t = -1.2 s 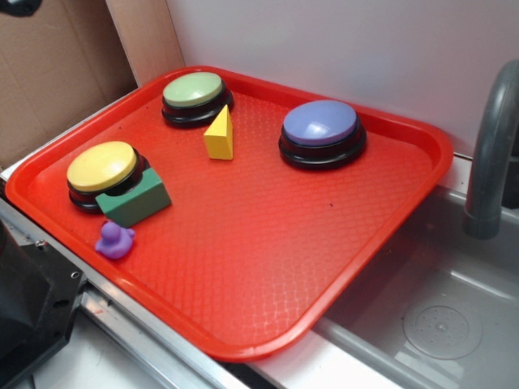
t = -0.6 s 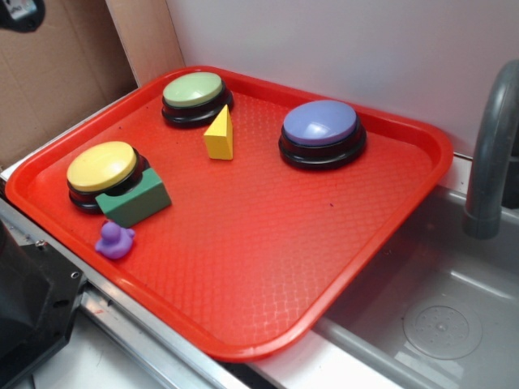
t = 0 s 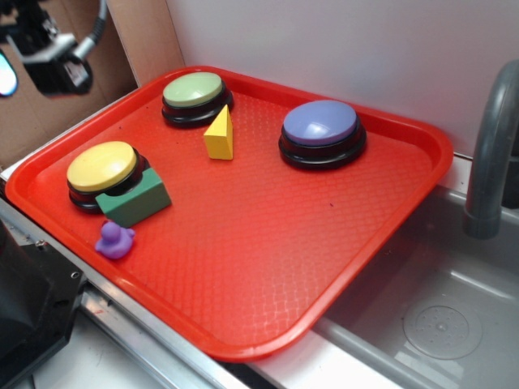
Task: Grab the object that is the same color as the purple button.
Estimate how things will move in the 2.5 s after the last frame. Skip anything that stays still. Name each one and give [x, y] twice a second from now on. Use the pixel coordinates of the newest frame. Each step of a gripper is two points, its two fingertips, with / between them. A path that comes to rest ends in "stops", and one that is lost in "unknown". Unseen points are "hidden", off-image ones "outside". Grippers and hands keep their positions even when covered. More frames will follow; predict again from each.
purple rubber duck: [115, 241] [115, 241] [115, 241] [115, 241] [109, 235] [102, 229]
robot's right gripper: [13, 92]/[72, 89] [53, 169]/[112, 167] [88, 222]/[141, 221] [108, 239]/[158, 240] [113, 241]/[150, 241] [97, 215]/[132, 210]

